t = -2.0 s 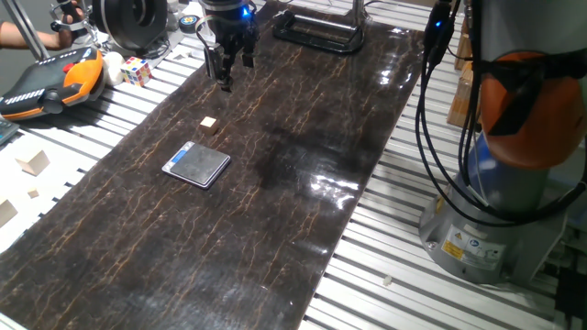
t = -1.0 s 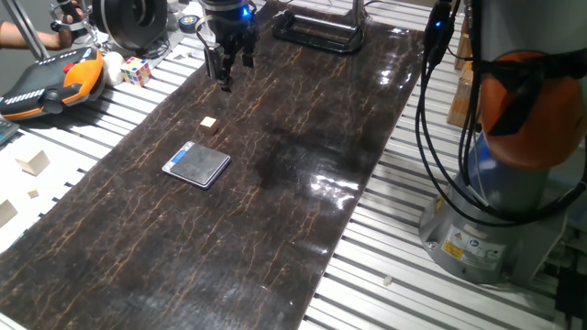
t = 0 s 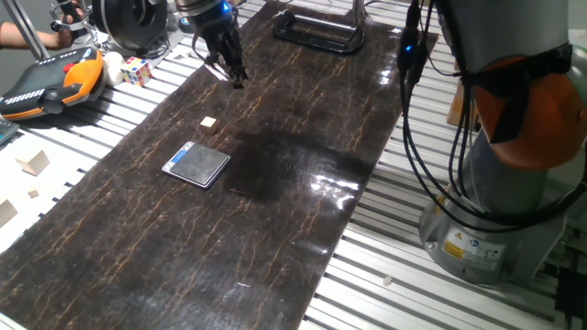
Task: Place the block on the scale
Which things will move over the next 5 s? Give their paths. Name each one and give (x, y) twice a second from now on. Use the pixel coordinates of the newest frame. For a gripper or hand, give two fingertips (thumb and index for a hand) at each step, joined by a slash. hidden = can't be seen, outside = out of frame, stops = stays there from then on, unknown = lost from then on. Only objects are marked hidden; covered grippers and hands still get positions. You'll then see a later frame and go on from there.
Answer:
human hand: (70, 18)/(81, 11) (70, 18)/(81, 11) (70, 18)/(81, 11) (65, 17)/(75, 10) (50, 11)/(53, 5) (38, 11)/(41, 4) (31, 10)/(35, 4) stops
gripper: (240, 85)/(243, 77) (242, 81)/(242, 81) (242, 81)/(242, 81) (241, 81)/(241, 81) (241, 82)/(241, 82) (241, 81)/(241, 81) (227, 80)/(232, 74) (208, 87)/(219, 76) (192, 97)/(205, 83) (194, 106)/(206, 91) (196, 112)/(208, 97)

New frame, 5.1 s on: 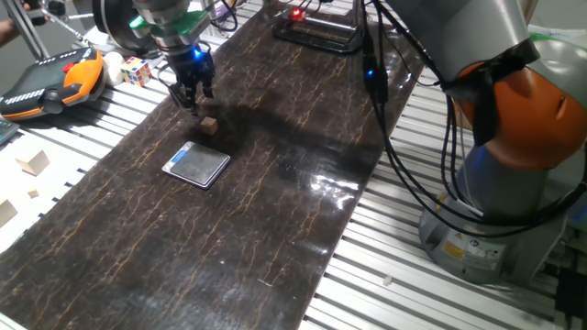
small wooden block: (209, 126) (209, 126) (209, 126) (209, 126) (209, 126) (210, 126) (205, 125) (205, 127) (203, 131) (201, 135) (198, 139)
gripper: (196, 112)/(209, 96) (195, 112)/(209, 96) (195, 119)/(210, 104) (197, 126)/(211, 110) (200, 128)/(213, 114) (203, 128)/(211, 118) (199, 126)/(206, 119) (199, 129)/(207, 121) (200, 128)/(208, 120) (200, 128)/(207, 119) (192, 139)/(200, 131)

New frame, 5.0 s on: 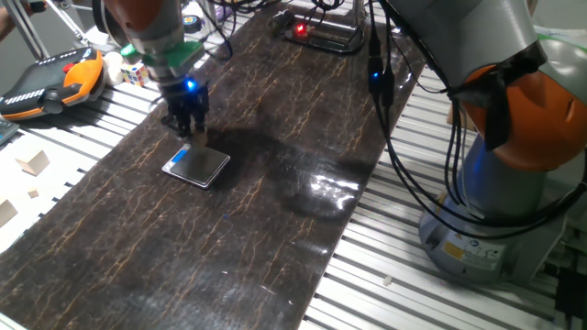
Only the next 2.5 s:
small wooden block: (198, 139) (197, 146) (196, 153) stops
human hand: (28, 8)/(36, 3) (29, 9)/(39, 6) (31, 10)/(41, 10) (32, 10)/(43, 12) outside outside
gripper: (192, 139)/(200, 131) (189, 154)/(198, 145) (188, 158)/(198, 150) (185, 157)/(200, 144) (197, 137)/(204, 130) (216, 114)/(216, 114)

